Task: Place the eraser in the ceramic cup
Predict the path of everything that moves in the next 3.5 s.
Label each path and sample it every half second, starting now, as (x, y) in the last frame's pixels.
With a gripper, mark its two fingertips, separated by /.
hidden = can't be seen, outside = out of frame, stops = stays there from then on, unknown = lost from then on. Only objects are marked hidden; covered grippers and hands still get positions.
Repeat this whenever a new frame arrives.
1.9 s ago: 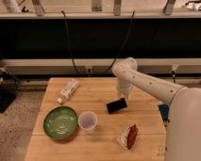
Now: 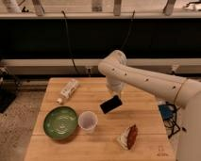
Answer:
black eraser: (111, 105) (109, 102) (107, 99) (103, 102) (97, 109) (91, 113) (92, 114) (94, 114)
robot gripper: (113, 97)/(119, 100) (111, 94)/(118, 97) (109, 91)/(116, 94) (104, 93)/(111, 97) (98, 99)/(105, 104) (92, 103)/(100, 108) (93, 104)/(100, 109) (94, 105)/(101, 110)

